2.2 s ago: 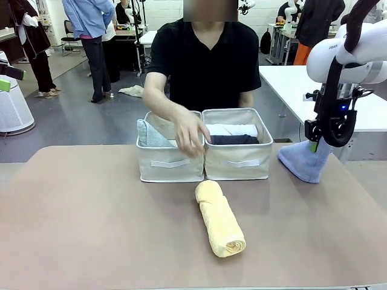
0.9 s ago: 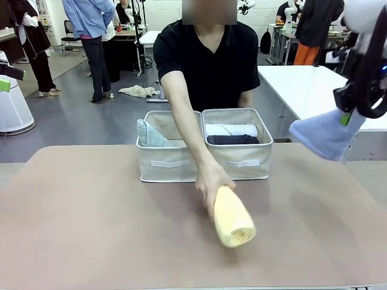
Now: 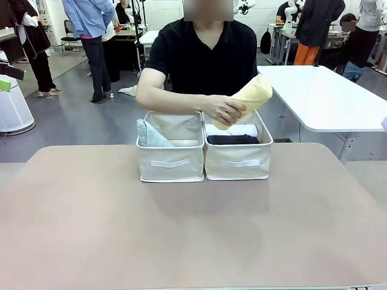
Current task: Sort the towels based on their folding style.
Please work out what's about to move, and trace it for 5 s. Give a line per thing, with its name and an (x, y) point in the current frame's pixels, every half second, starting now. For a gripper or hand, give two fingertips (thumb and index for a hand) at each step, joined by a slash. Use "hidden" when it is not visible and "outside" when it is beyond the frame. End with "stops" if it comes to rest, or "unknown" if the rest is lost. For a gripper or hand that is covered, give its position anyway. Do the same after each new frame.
yellow rolled towel: (243, 103) (236, 118) (234, 124) (233, 127) stops
periwinkle blue triangle-folded towel: (385, 123) (381, 124) (370, 134) (358, 145) (352, 143) (351, 138) (292, 109) (240, 87) (219, 91) (214, 92) (195, 95)
hand on the left: (238, 101)/(246, 109) (235, 114)/(240, 124) (244, 116)/(245, 128) (258, 117)/(249, 129) (257, 123)/(249, 133) outside outside outside outside outside outside
robot's right gripper: outside outside outside outside/(386, 128) (384, 124)/(377, 126) (381, 119)/(374, 121) (335, 47)/(332, 51) (247, 60)/(246, 64) (233, 65)/(232, 69) (233, 66)/(232, 70) (214, 72)/(213, 76)

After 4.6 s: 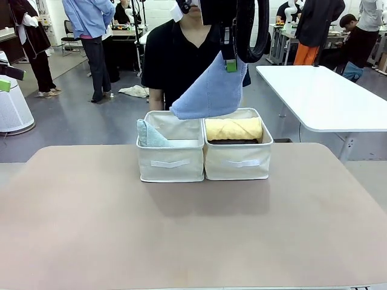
periwinkle blue triangle-folded towel: (214, 92) (190, 95) (185, 95) (183, 104) (180, 103) (180, 106) (180, 106) (181, 111) (183, 121) (186, 129) (184, 131)
robot's right gripper: (232, 66)/(232, 70) (209, 73)/(209, 77) (202, 76)/(201, 78) (199, 87)/(198, 89) (196, 84)/(195, 87) (196, 89)/(195, 91) (196, 88)/(195, 91) (195, 93)/(194, 96) (198, 105)/(198, 108) (201, 116)/(200, 118) (197, 120)/(197, 122)

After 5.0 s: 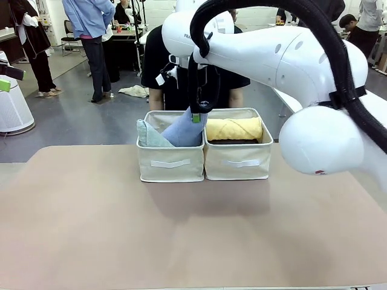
robot's right gripper: (197, 120)/(197, 122) (190, 120)/(190, 122) (191, 123)/(190, 125) (191, 125)/(190, 127) (191, 123)/(190, 126) (192, 124)/(191, 126) (195, 126)/(194, 128) (193, 125)/(192, 127) (191, 129)/(190, 131) (191, 124)/(189, 133) (190, 122)/(188, 131)

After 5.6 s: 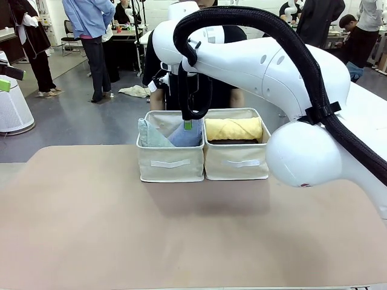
robot's right gripper: (190, 118)/(188, 129) (190, 118)/(188, 129) (192, 115)/(189, 126) (204, 101)/(199, 112) (227, 99)/(219, 109) (251, 90)/(239, 99) (289, 105)/(276, 114) (325, 116)/(321, 134) (312, 108)/(309, 126) (315, 106)/(313, 124) (322, 105)/(327, 122)

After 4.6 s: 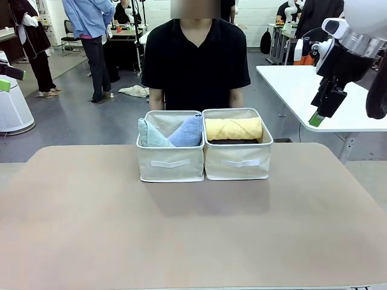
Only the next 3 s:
robot's right gripper: (315, 106)/(313, 124) (331, 100)/(343, 116) outside outside outside stops

